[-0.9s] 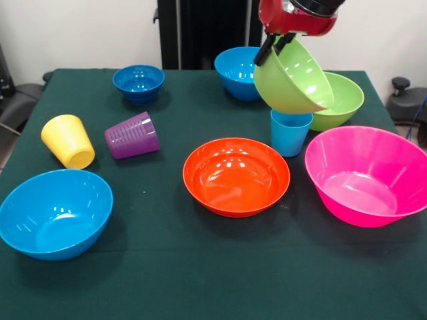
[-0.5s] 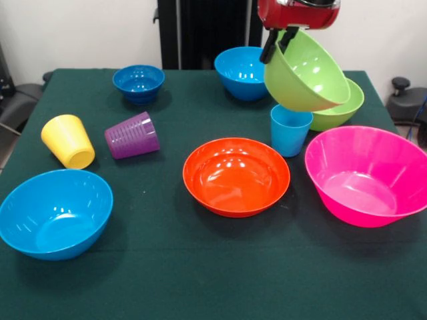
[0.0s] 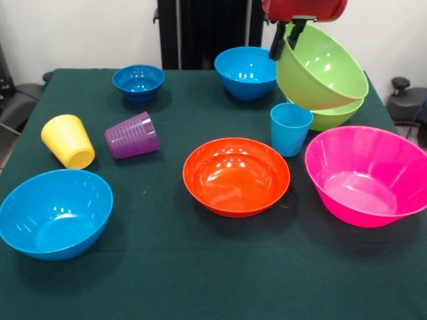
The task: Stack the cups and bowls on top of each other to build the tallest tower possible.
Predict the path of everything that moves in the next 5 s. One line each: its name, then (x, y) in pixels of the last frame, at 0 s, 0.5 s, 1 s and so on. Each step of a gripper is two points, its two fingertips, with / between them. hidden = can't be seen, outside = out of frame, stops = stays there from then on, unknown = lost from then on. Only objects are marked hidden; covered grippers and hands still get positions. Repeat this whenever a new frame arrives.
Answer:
light green bowl: (321, 68) (324, 74) (333, 86) (341, 87) (345, 90) (343, 97) (339, 99) (338, 99) (338, 99) (321, 123) (374, 173)
gripper: (283, 61)/(283, 61) (284, 65)/(284, 65) (291, 78)/(291, 78) (297, 79)/(297, 79) (301, 82)/(301, 82) (298, 89)/(298, 89) (294, 91)/(294, 91) (293, 91)/(293, 91) (293, 91)/(293, 91) (297, 90)/(289, 91) (307, 90)/(279, 91)

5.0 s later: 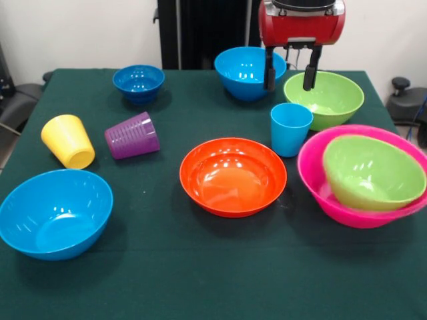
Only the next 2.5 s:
light green bowl: (374, 173) (364, 179) stops
gripper: (307, 90)/(279, 91) (307, 90)/(279, 91) (316, 98)/(288, 99) (320, 98)/(291, 98) (311, 97)/(283, 97) (307, 96)/(279, 96)

